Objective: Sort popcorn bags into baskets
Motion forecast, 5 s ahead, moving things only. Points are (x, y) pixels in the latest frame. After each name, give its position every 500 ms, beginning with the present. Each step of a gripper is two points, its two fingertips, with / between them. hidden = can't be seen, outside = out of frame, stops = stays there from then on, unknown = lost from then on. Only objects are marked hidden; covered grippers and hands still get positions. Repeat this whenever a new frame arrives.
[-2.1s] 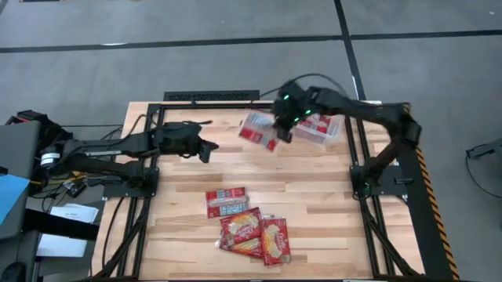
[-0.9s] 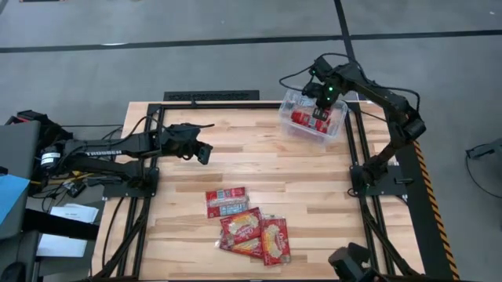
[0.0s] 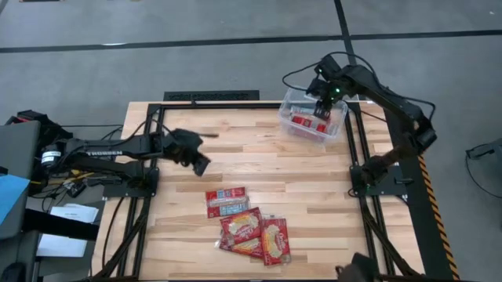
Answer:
red and blue popcorn bag: (227, 202) (227, 202) (232, 202) (239, 201) (244, 197) (251, 189) (253, 186) (253, 184) (258, 171) (272, 149) (289, 135)
robot's left gripper: (209, 158)/(211, 160) (208, 187)/(211, 193) (214, 196)/(218, 208) (217, 196)/(219, 200) (226, 189)/(226, 189) (238, 178)/(238, 178) (239, 174)/(239, 174) (239, 172)/(239, 172) (242, 172)/(242, 172) (246, 150)/(249, 159) (244, 143)/(248, 153)
robot's right gripper: (318, 108)/(321, 100) (309, 117)/(311, 109) (304, 122)/(306, 115) (305, 128)/(307, 122) (285, 142)/(286, 136) (274, 157)/(276, 145) (260, 180)/(260, 169) (259, 181)/(259, 175) (262, 173)/(262, 172) (280, 131)/(280, 130) (320, 98)/(321, 97)

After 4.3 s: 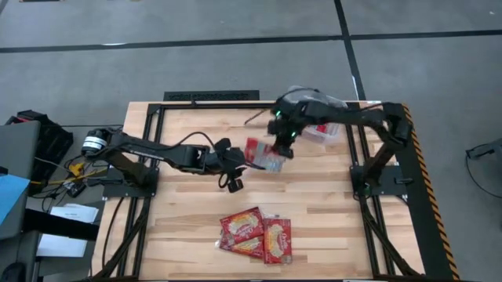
red and blue popcorn bag: (265, 155) (282, 141) (299, 127) (313, 115) stops
red popcorn bag: (242, 226) (242, 226) (242, 226) (242, 226) (242, 226) (242, 226) (243, 226) (245, 228) (247, 226) (248, 209) (248, 208)
robot's left gripper: (245, 161)/(247, 166) (245, 144)/(249, 155) (243, 140)/(247, 151) (241, 139)/(246, 149) (241, 139)/(245, 149) (227, 180)/(229, 190) (231, 201)/(234, 210) (236, 218)/(239, 227) (237, 222)/(237, 223) (242, 197)/(242, 197) (231, 201)/(231, 201)
robot's right gripper: (272, 151)/(272, 151) (307, 98)/(307, 98) (323, 108)/(323, 108) (321, 113)/(322, 111) (322, 104)/(327, 96) (309, 116)/(313, 108) (303, 139)/(306, 132) (303, 150)/(304, 142) (302, 150)/(304, 142) (290, 156)/(293, 149) (269, 185)/(269, 173)

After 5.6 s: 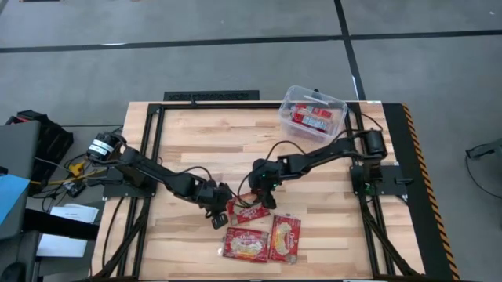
red popcorn bag: (248, 208) (247, 200) (247, 194) (248, 193) (250, 190) (249, 190) (253, 191) (253, 191) (254, 185) (266, 154) (289, 113)
robot's left gripper: (227, 210)/(228, 210) (235, 212)/(235, 213) (238, 207)/(238, 207) (238, 206)/(238, 206) (242, 192)/(242, 192) (244, 196)/(244, 196) (243, 201)/(243, 201) (244, 199)/(244, 199) (246, 196)/(246, 196) (239, 164)/(239, 164) (222, 137)/(222, 137)
robot's right gripper: (253, 203)/(251, 191) (254, 194)/(254, 182) (255, 189)/(256, 177) (252, 183)/(253, 171) (251, 183)/(252, 172) (254, 184)/(254, 174) (255, 186)/(256, 176) (257, 195)/(258, 187) (259, 193)/(259, 193) (262, 154)/(262, 154) (303, 103)/(303, 103)

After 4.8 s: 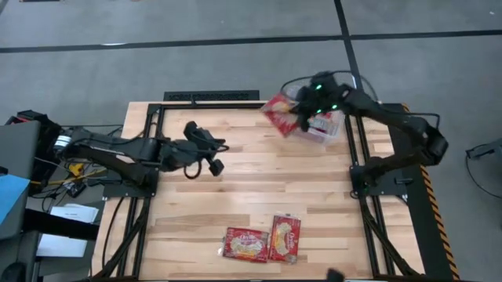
red popcorn bag: (282, 114) (298, 112) (310, 112) stops
red popcorn bag: (284, 239) (284, 239) (284, 239) (284, 239) (284, 239) (284, 237) (282, 228) (280, 216) (278, 197) stops
robot's left gripper: (225, 139)/(225, 139) (225, 141)/(225, 141) (229, 146)/(229, 146) (229, 147)/(229, 147) (225, 185)/(226, 189) (230, 200)/(233, 205) (235, 211)/(236, 215) (241, 204)/(242, 206) (256, 182)/(256, 182) (274, 196)/(274, 196) (267, 194)/(267, 194)
robot's right gripper: (288, 113)/(288, 112) (315, 101)/(315, 101) (319, 107)/(320, 105) (312, 96)/(318, 87) (298, 160)/(298, 152) (304, 229)/(300, 221) (294, 230)/(293, 230) (279, 199)/(279, 198) (273, 186)/(272, 183) (284, 187)/(285, 184) (284, 190)/(287, 184)

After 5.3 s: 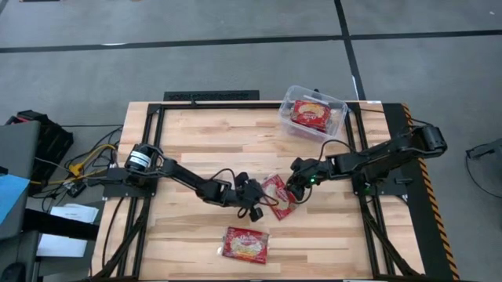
red popcorn bag: (278, 197) (278, 197) (282, 197) (282, 197) (280, 195) (289, 132) (306, 101) (307, 107) (309, 112) stops
robot's left gripper: (266, 195)/(266, 195) (270, 197)/(270, 197) (268, 203)/(268, 203) (267, 203)/(267, 203) (267, 193)/(267, 193) (242, 140)/(242, 140) (233, 142)/(233, 142) (231, 146)/(231, 146) (231, 148)/(231, 148) (223, 186)/(223, 186) (228, 222)/(228, 222)
robot's right gripper: (283, 189)/(287, 182) (283, 189)/(287, 183) (287, 193)/(292, 187) (285, 201)/(288, 195) (282, 193)/(282, 192) (292, 133)/(293, 132) (312, 100)/(313, 98) (316, 107)/(317, 105) (318, 106)/(321, 98) (308, 104)/(312, 96) (300, 114)/(303, 106)

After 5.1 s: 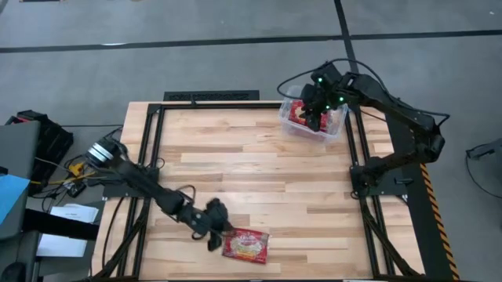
red popcorn bag: (246, 244) (248, 229) (250, 210) (250, 195) (251, 196) (250, 197) (248, 197) (248, 196) (249, 186) (269, 148) (297, 110)
robot's left gripper: (233, 230)/(233, 230) (235, 229)/(235, 229) (244, 191)/(244, 191) (247, 197)/(247, 197) (251, 207)/(251, 207) (242, 208)/(242, 208) (240, 207)/(240, 207) (240, 205)/(240, 205) (239, 203)/(239, 203) (228, 172)/(228, 172) (222, 165)/(222, 165)
robot's right gripper: (299, 117)/(301, 109) (297, 125)/(299, 118) (295, 136)/(297, 129) (287, 147)/(288, 140) (280, 163)/(281, 157) (275, 171)/(277, 159) (256, 184)/(258, 171) (251, 200)/(252, 189) (252, 194)/(253, 193) (267, 146)/(268, 145) (313, 105)/(314, 104)

